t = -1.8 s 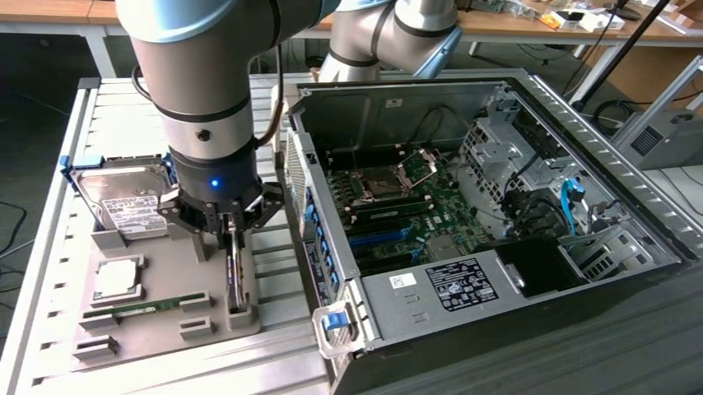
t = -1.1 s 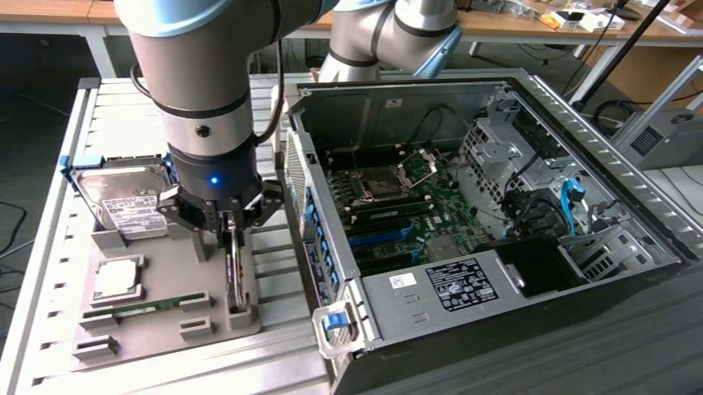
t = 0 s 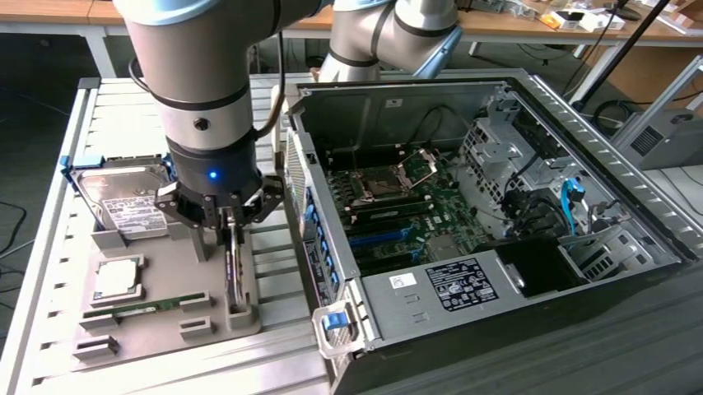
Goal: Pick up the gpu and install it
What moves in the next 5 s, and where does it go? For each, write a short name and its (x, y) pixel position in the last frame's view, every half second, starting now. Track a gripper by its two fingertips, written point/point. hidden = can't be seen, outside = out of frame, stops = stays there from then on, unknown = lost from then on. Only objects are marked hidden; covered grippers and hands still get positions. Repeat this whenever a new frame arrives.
gripper: (241, 236)/(227, 238) (240, 235)/(226, 237) (240, 234)/(226, 236) (240, 233)/(226, 235) (240, 232)/(226, 234) (240, 231)/(225, 232) (240, 229)/(225, 231) (239, 228)/(225, 230) (239, 226)/(225, 228) stops

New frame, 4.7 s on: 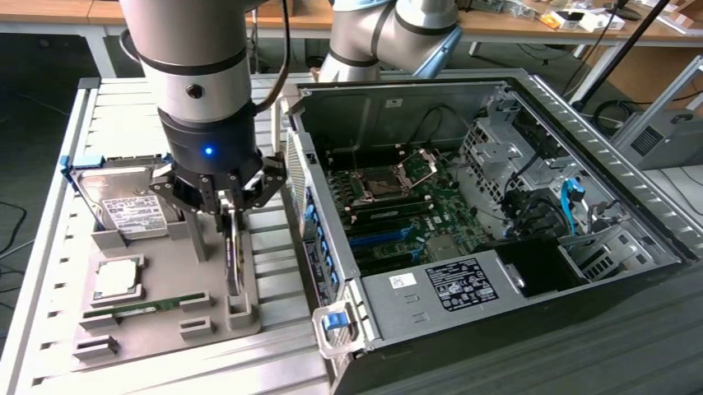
graphics card: (232, 246) (232, 245) (231, 243) (231, 241) (231, 240) (231, 239) (230, 236) (229, 233) (229, 231) stops
gripper: (239, 223)/(224, 224) (238, 221)/(224, 223) (238, 220)/(223, 221) (238, 218)/(223, 219) (238, 216)/(223, 218) (238, 215)/(222, 217) (237, 214)/(222, 215) (237, 210)/(221, 212) (236, 207)/(221, 208) stops

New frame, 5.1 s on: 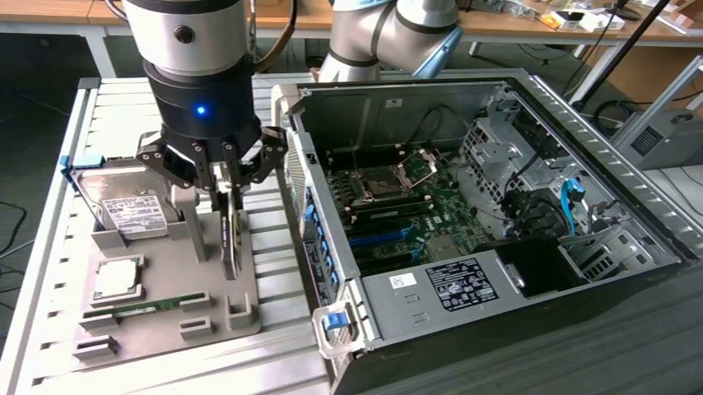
graphics card: (228, 226) (228, 224) (228, 222) (227, 220) (227, 218) (227, 216) (227, 215) (226, 212) (226, 210) stops
gripper: (236, 202)/(220, 204) (236, 200)/(220, 202) (235, 198)/(219, 199) (235, 196)/(219, 197) (235, 194)/(218, 196) (234, 192)/(218, 193) (234, 190)/(218, 192) (234, 188)/(217, 189) (234, 186)/(217, 187) stops

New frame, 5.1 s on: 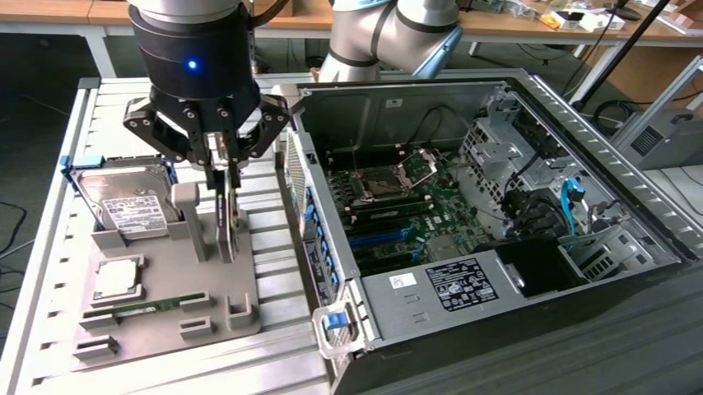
graphics card: (225, 205) (225, 202) (225, 200) (224, 197) (224, 195) (223, 192) (223, 189) (222, 186) (222, 184) (222, 180) (222, 177)
gripper: (233, 180)/(216, 182) (233, 178)/(215, 179) (232, 175)/(215, 176) (232, 173)/(214, 174) (231, 170)/(214, 172) (231, 168)/(213, 169) (231, 166)/(213, 167) (231, 164)/(212, 165) (230, 160)/(212, 162) (230, 158)/(211, 159) (229, 155)/(211, 156)

